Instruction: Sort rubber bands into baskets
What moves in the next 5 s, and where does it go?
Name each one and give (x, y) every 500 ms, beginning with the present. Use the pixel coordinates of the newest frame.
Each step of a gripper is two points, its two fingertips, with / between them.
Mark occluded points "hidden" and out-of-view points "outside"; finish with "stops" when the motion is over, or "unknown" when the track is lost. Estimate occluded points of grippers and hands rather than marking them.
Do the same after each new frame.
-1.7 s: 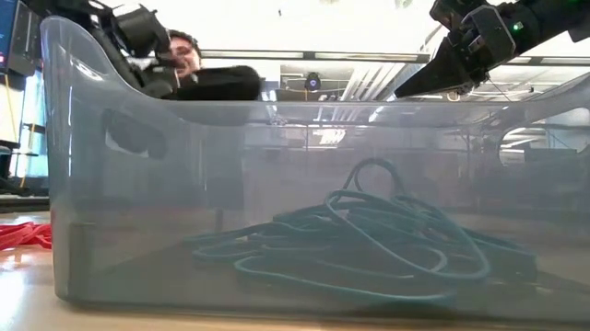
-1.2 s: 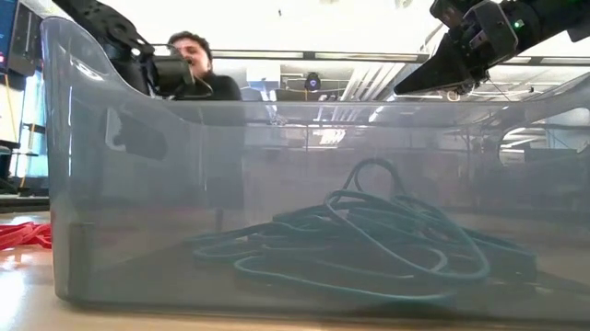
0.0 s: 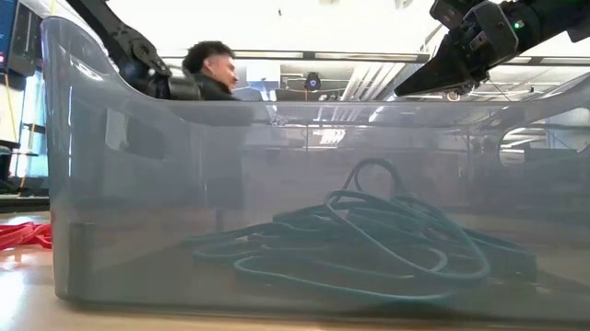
robot's left gripper: (148, 181)/(149, 181) (198, 110)/(198, 110) (248, 68)/(248, 68) (271, 41)/(271, 41) (326, 88)/(326, 88) (324, 143)/(324, 143) (341, 97)/(344, 97) (348, 73)/(348, 73) (322, 57)/(322, 57) (234, 84)/(234, 84) (214, 138)/(213, 137)
robot's right gripper: (397, 90)/(397, 90) (396, 91)/(396, 91) (396, 92)/(396, 92) (397, 94)/(397, 94) (399, 98)/(399, 98) (401, 102)/(401, 102) (402, 103)/(402, 103) (384, 95)/(384, 95) (368, 93)/(368, 93) stops

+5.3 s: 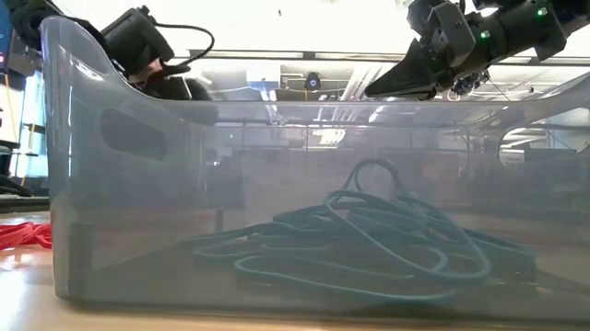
red rubber band: hidden hidden hidden hidden hidden (281, 99) (312, 107) hidden hidden hidden hidden
robot's left gripper: (196, 165)/(195, 164) (196, 195)/(195, 196) (196, 203)/(196, 203) (228, 158)/(228, 158) (256, 100)/(256, 100) (285, 73)/(285, 73) (313, 96)/(313, 96) (325, 144)/(325, 144) (323, 125)/(325, 123) (285, 91)/(288, 86) (189, 107)/(189, 104)
robot's right gripper: (367, 91)/(367, 91) (367, 90)/(367, 90) (367, 90)/(367, 90) (367, 91)/(367, 91) (367, 91)/(367, 91) (368, 91)/(368, 91) (370, 97)/(370, 97) stops

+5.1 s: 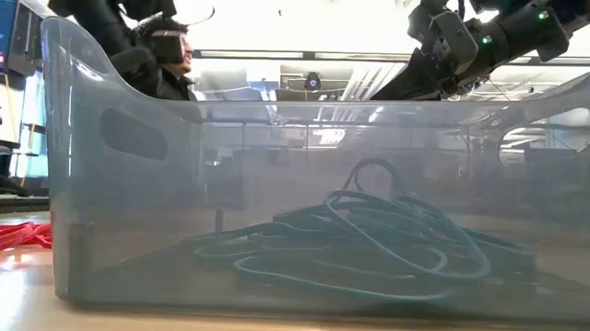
red rubber band: hidden hidden hidden hidden hidden hidden hidden (199, 99) (267, 85) hidden hidden
robot's left gripper: (172, 117)/(171, 115) (138, 156)/(138, 155) (125, 183)/(124, 185) (119, 197)/(119, 199) (122, 187)/(122, 187) (139, 154)/(139, 154) (158, 127)/(158, 127) (202, 80)/(202, 80) (267, 52)/(267, 52) (332, 83)/(332, 83) (330, 149)/(330, 149)
robot's right gripper: (372, 101)/(372, 101) (372, 101)/(372, 101) (372, 101)/(372, 101) (372, 101)/(372, 101) (372, 101)/(372, 101) (372, 101)/(372, 101) (372, 101)/(372, 101) (374, 105)/(374, 105) (384, 125)/(384, 125) (386, 128)/(386, 128) (391, 123)/(391, 123)

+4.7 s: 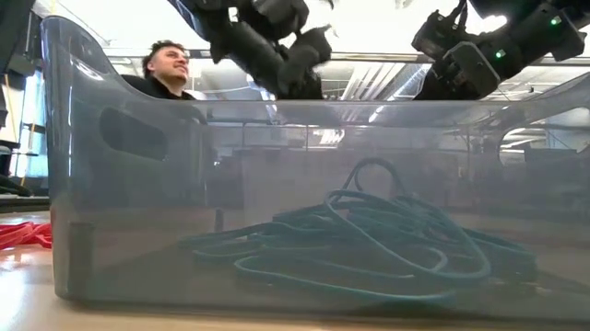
robot's left gripper: (342, 115)/(342, 115) (317, 153)/(318, 152) (307, 131)/(310, 130) (271, 90)/(271, 89) (198, 131)/(198, 131) (185, 164)/(185, 164) (186, 186)/(191, 187) (185, 197)/(191, 197) (196, 179)/(196, 179) (217, 123)/(217, 123) (244, 70)/(244, 70)
robot's right gripper: (388, 126)/(388, 126) (391, 122)/(391, 122) (386, 117)/(386, 117) (373, 116)/(373, 116) (363, 122)/(363, 122) (363, 123)/(363, 123) (366, 128)/(366, 128) (367, 130)/(367, 130) (368, 131)/(368, 131) (370, 135)/(370, 135) (372, 124)/(372, 124)

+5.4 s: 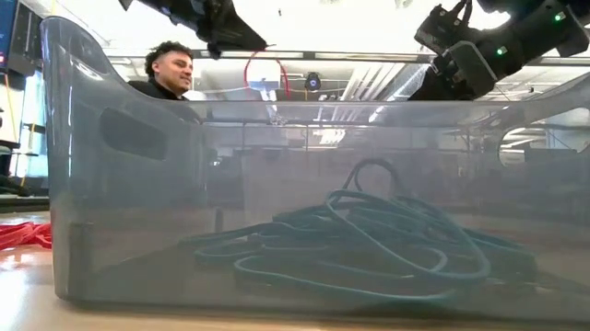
red rubber band: (266, 78) (320, 112) hidden hidden hidden hidden hidden hidden hidden hidden hidden
robot's left gripper: (268, 35)/(268, 35) (320, 79)/(320, 79) (321, 137)/(321, 137) (321, 112)/(322, 109) (278, 86)/(278, 85) (217, 128)/(217, 128) (192, 171)/(192, 171) (187, 192)/(189, 194) (190, 193)/(190, 193) (194, 190)/(194, 190) (193, 182)/(193, 183)
robot's right gripper: (387, 119)/(387, 119) (397, 132)/(397, 132) stops

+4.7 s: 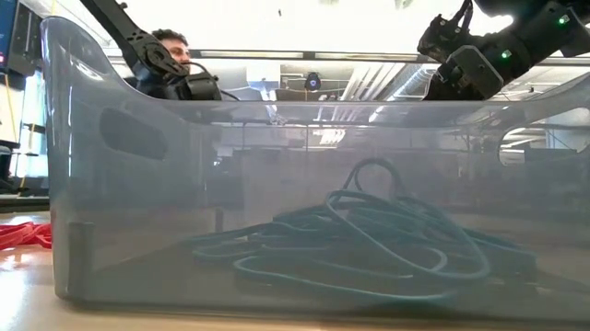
robot's left gripper: (198, 181)/(198, 181) (194, 180)/(194, 182) (192, 188)/(192, 190) (190, 199)/(189, 199) (197, 177)/(197, 177) (203, 135)/(203, 135) (199, 122)/(199, 122) (197, 123)/(197, 124) (186, 146)/(185, 147) (183, 187)/(182, 189) (179, 201)/(178, 203)

